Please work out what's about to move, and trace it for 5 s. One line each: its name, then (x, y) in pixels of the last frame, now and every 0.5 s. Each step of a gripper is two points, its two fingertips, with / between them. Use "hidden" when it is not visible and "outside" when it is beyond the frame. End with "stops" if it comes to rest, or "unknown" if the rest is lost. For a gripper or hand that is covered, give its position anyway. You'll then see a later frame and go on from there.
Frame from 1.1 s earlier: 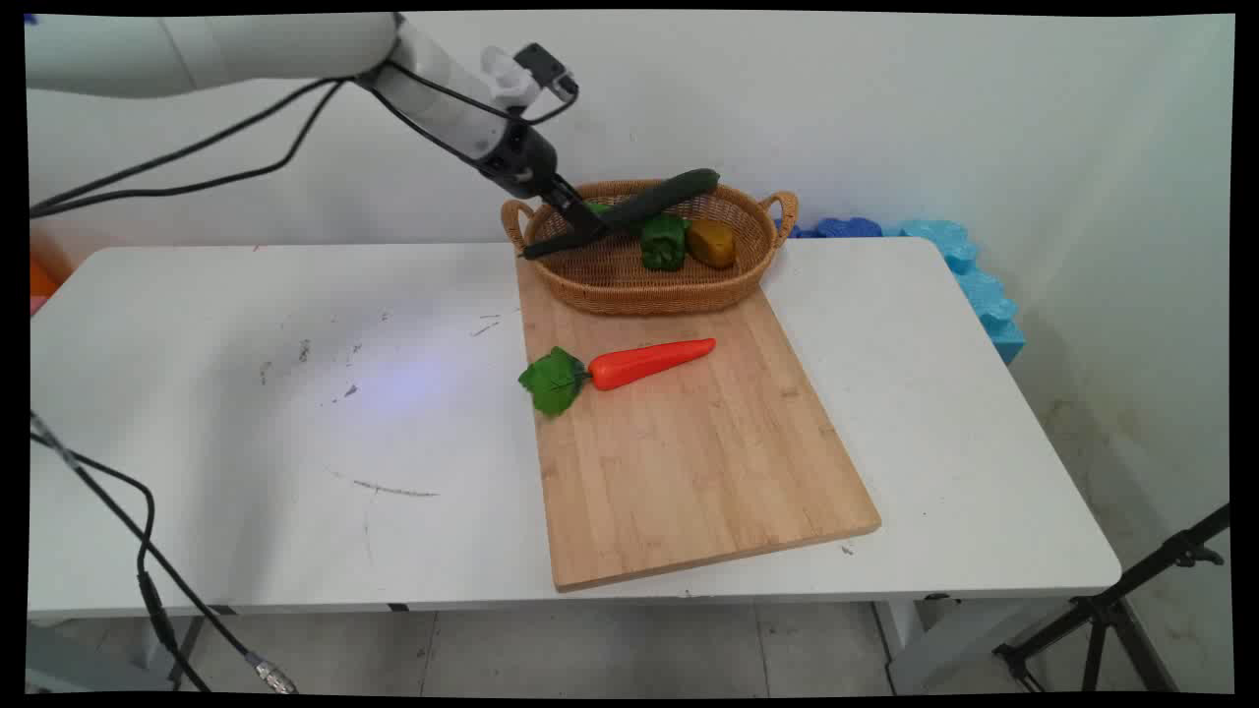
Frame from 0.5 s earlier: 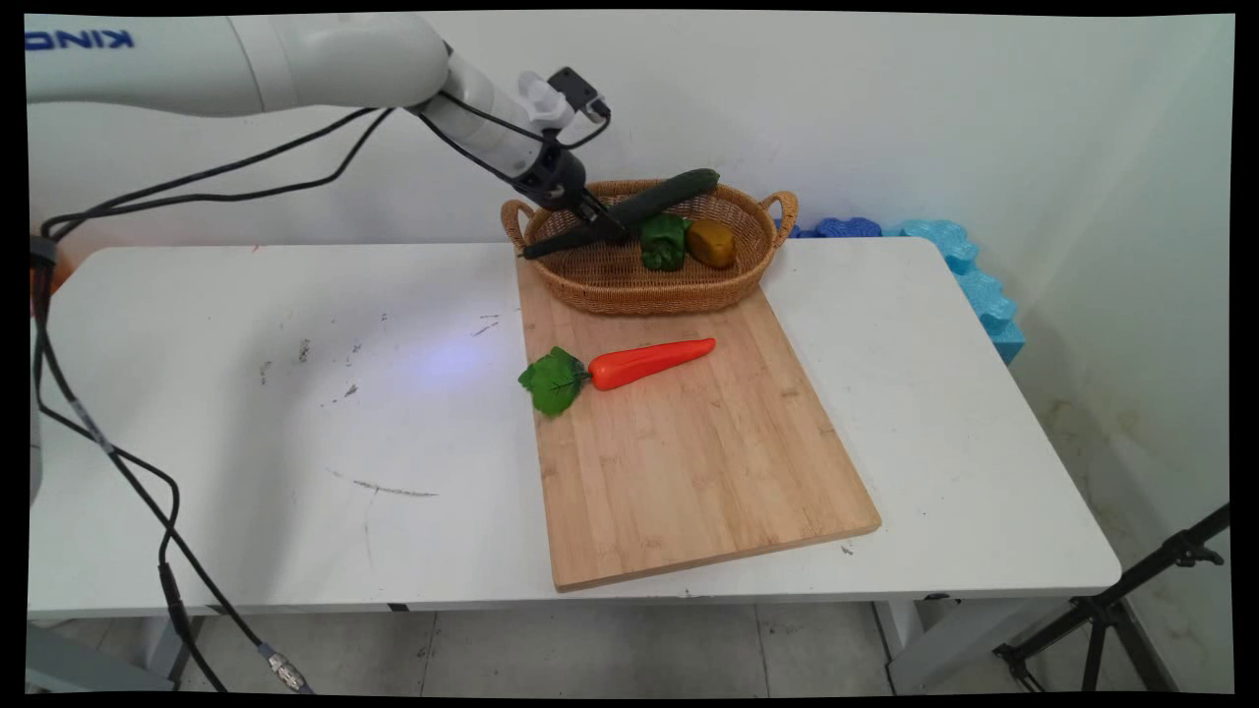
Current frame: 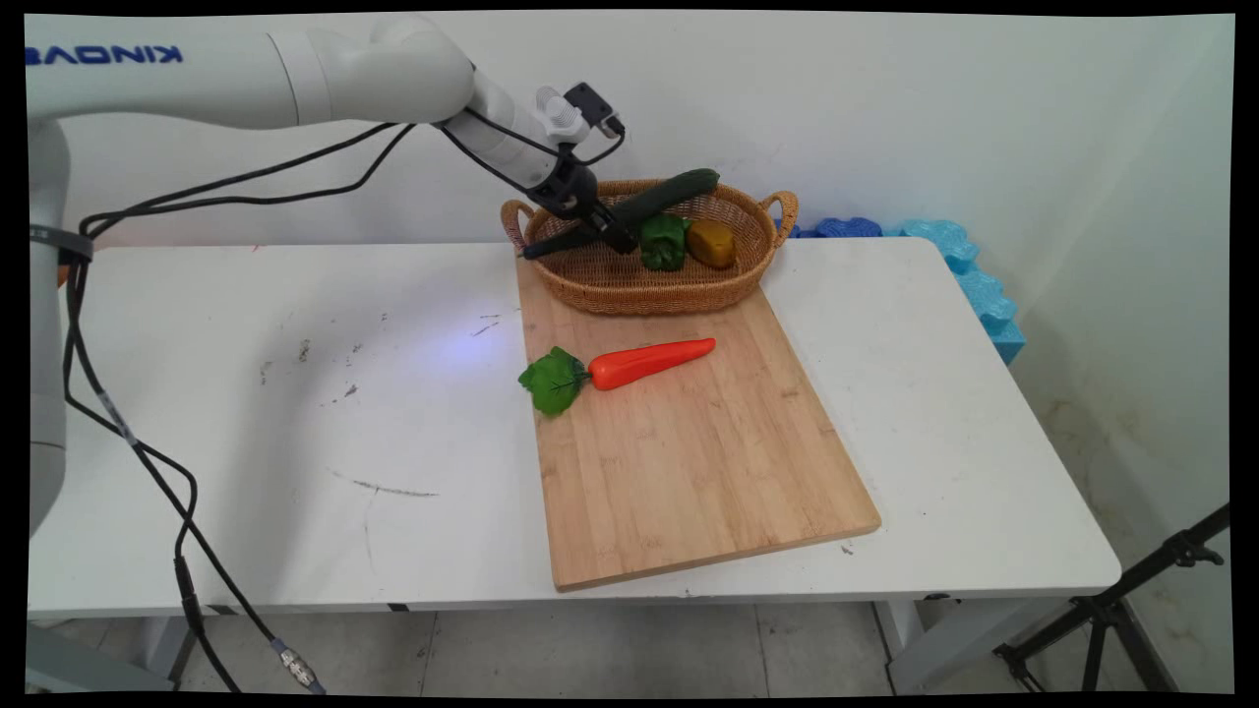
dark green cucumber: (629, 210) (631, 211) (626, 193) (624, 173) (631, 158) (652, 164) (676, 207) (692, 283) (702, 352) (702, 406) (704, 427)
robot gripper: (629, 250)/(620, 222) (626, 244)/(622, 230) (627, 246)/(622, 232) (628, 228)/(621, 215) (638, 220)/(630, 207) (655, 232)/(647, 218) (674, 281)/(666, 263) (693, 362)/(685, 341) (701, 433)/(694, 408) (699, 486)/(693, 459) (698, 505)/(692, 478)

